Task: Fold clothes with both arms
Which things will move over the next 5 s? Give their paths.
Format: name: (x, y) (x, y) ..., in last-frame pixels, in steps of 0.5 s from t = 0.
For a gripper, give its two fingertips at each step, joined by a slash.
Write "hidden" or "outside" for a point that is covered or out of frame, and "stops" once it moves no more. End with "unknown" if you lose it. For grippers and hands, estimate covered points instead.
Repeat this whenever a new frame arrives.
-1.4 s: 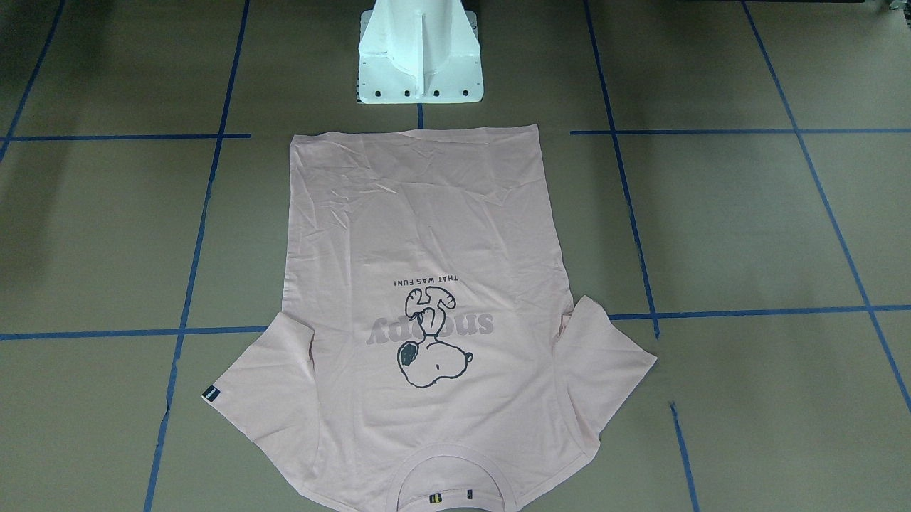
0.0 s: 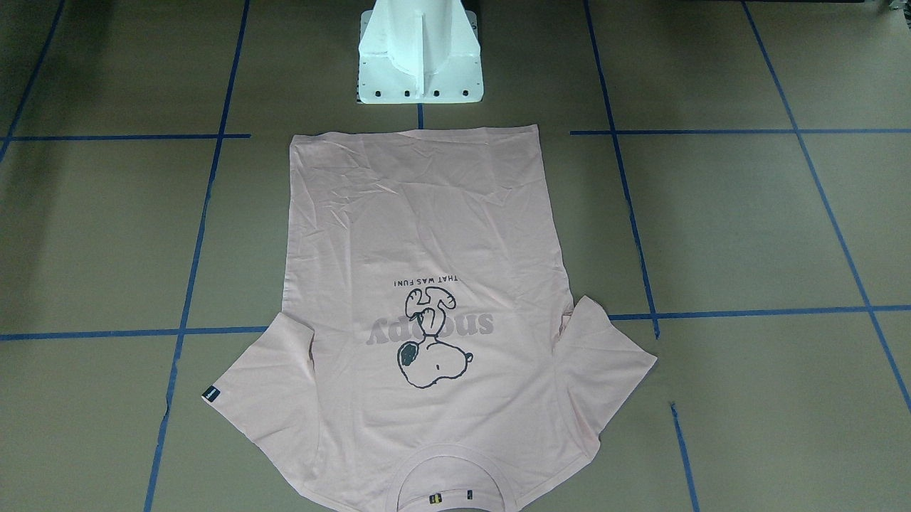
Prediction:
robot's left gripper: outside outside outside/(908, 239) stops
robot's right gripper: outside outside (68, 330)/outside (188, 380)/(132, 386) (216, 386)/(171, 389) (224, 388)/(187, 390) (232, 393)/(200, 395) (227, 394)/(198, 396) (216, 397)/(214, 397) (255, 395)/(254, 395) (335, 379)/(333, 379)

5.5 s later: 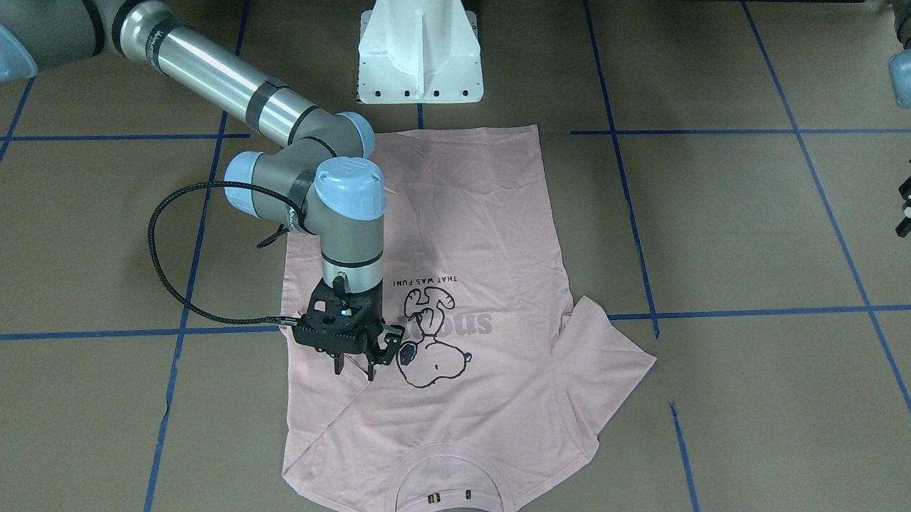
robot's left gripper: outside/(901, 237) outside/(855, 265) (828, 342)/(786, 331) (711, 363)/(678, 359) (666, 363)/(640, 360) (662, 364)/(638, 362) (653, 362)/(636, 361) (635, 359)/(634, 359) (591, 358)/(590, 358) (532, 359)/(531, 359) (521, 364)/(513, 365)
robot's right gripper: (368, 377)/(342, 372) (335, 376)/(272, 374) (185, 369)/(114, 383) (110, 350)/(41, 371) stops

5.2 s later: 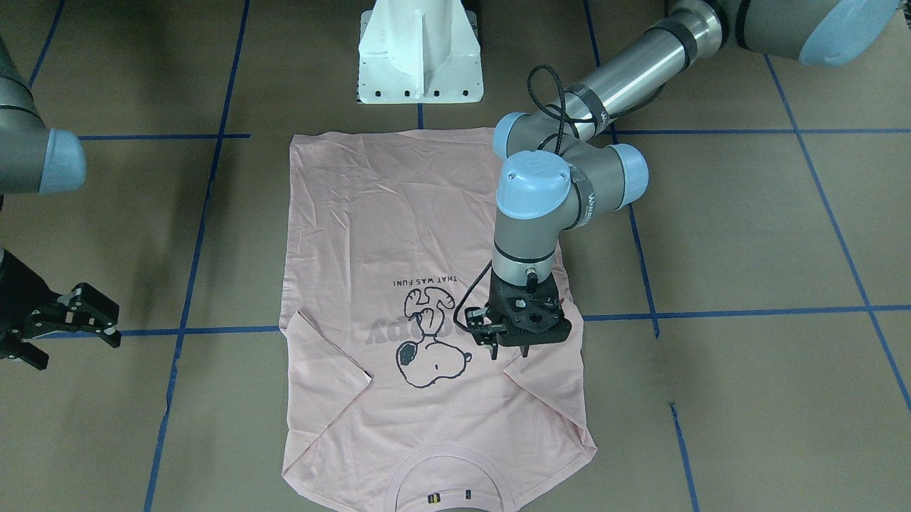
robot's left gripper: (521, 352)/(493, 354) (530, 280)/(475, 272) (519, 191)/(471, 180) (527, 144)/(490, 140) (541, 134)/(513, 134) (539, 131)/(517, 131) (527, 131)/(526, 131) (524, 127)/(523, 127) stops
robot's right gripper: (120, 342)/(53, 363) (244, 263)/(188, 276) (309, 150)/(262, 155) (312, 120)/(270, 122) (312, 118)/(270, 120) (312, 118)/(270, 120) (311, 119)/(271, 121) (307, 132)/(275, 131) (308, 138)/(280, 136) (310, 144)/(285, 142) (312, 143)/(287, 142)

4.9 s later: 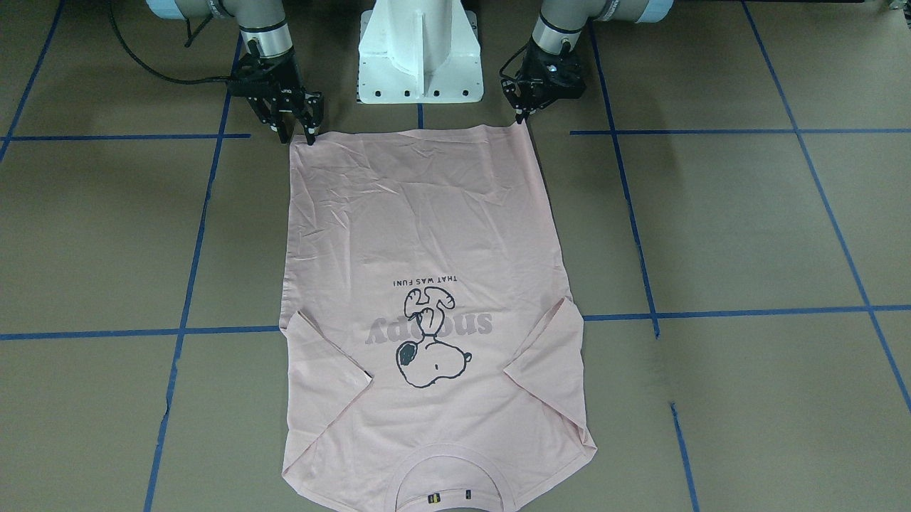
pink Snoopy T-shirt: (430, 326) (430, 326) (430, 326) (431, 296) (434, 242) (433, 210) (436, 221) (445, 261) (450, 277) stops
robot's left gripper: (519, 122)/(519, 122) (519, 122)/(518, 122) (518, 121)/(517, 121) (516, 116)/(515, 116) (521, 44)/(520, 43) outside (543, 46)/(542, 46) (565, 112)/(564, 112) (572, 157)/(571, 157) (583, 224)/(582, 224) (600, 283)/(599, 283)
robot's right gripper: (312, 144)/(287, 142) (310, 144)/(289, 143) (304, 145)/(295, 144) (297, 142)/(297, 142) (278, 97)/(277, 97) (257, 41)/(256, 41) (287, 95)/(286, 95) (284, 177)/(283, 177) (289, 235)/(288, 235) (304, 293)/(303, 293) (319, 323)/(318, 323)

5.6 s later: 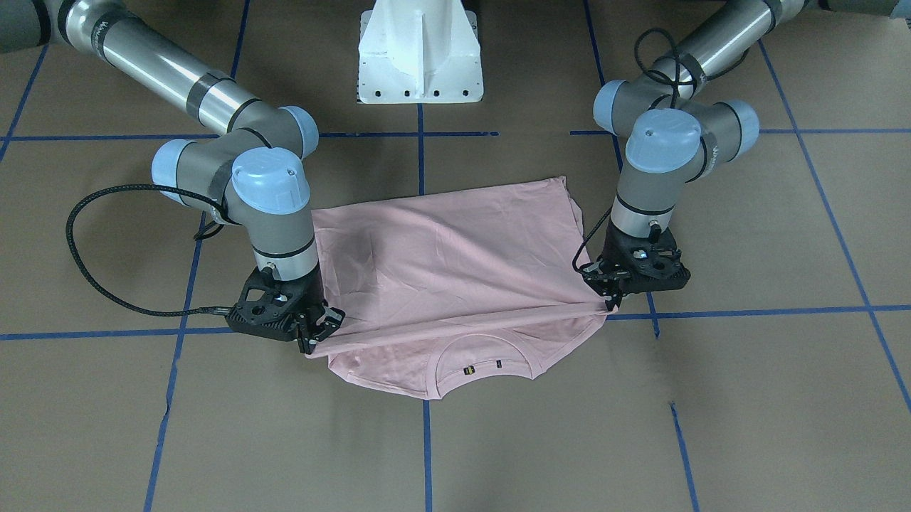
pink Snoopy T-shirt: (455, 282) (455, 283) (455, 283) (455, 283) (455, 283) (455, 283) (458, 284) (466, 286) (505, 318) (540, 347) (553, 353)
robot's left gripper: (611, 307)/(610, 307) (628, 272)/(597, 268) (618, 213)/(571, 209) (580, 199)/(554, 200) (579, 195)/(553, 197) (571, 193)/(550, 193) (559, 186)/(547, 186) (577, 197)/(577, 197) (647, 276)/(646, 276) (715, 402)/(715, 402) (795, 427)/(758, 416)
robot's right gripper: (310, 350)/(309, 349) (319, 351)/(282, 348) (294, 306)/(237, 308) (292, 301)/(235, 304) (291, 301)/(234, 304) (291, 302)/(234, 304) (291, 302)/(234, 304) (293, 300)/(236, 303) (296, 299)/(240, 301) (300, 299)/(244, 299) (334, 292)/(283, 289)

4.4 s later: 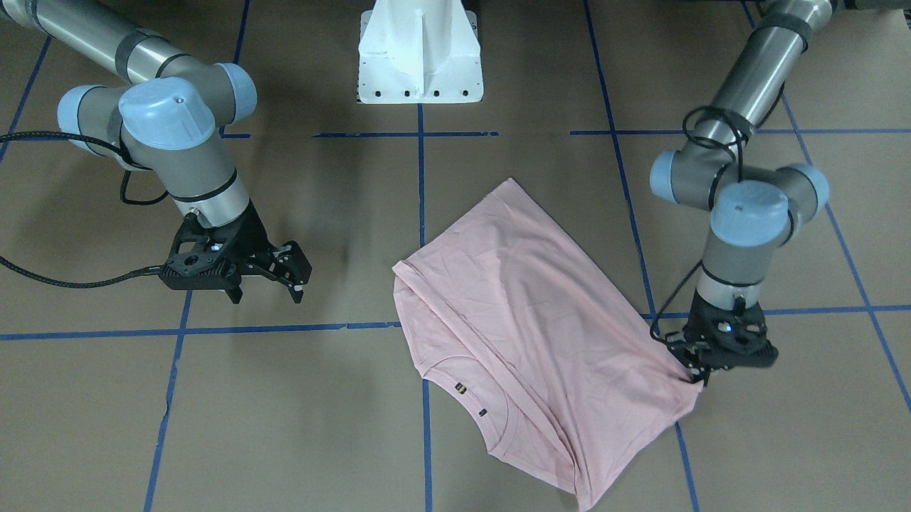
pink Snoopy T-shirt: (537, 346) (549, 351) (562, 357) (575, 363) (575, 363) (575, 363) (574, 362) (573, 362) (529, 332) (459, 284) (449, 273)
robot's left gripper: (698, 379)/(697, 379) (778, 428)/(758, 422) (814, 415)/(748, 394) (808, 403)/(745, 386) (802, 400)/(739, 383) (802, 399)/(739, 383) (802, 398)/(740, 382) (801, 398)/(739, 382) (798, 397)/(735, 381) (772, 386)/(712, 369) (750, 375)/(691, 356)
robot's right gripper: (298, 299)/(242, 300) (318, 294)/(264, 293) (399, 303)/(359, 295) (455, 304)/(420, 296) (451, 304)/(420, 298) (448, 301)/(423, 295) (444, 298)/(429, 295) (437, 295)/(436, 294) (395, 267)/(394, 267) (365, 178)/(364, 178) (368, 157)/(355, 157)

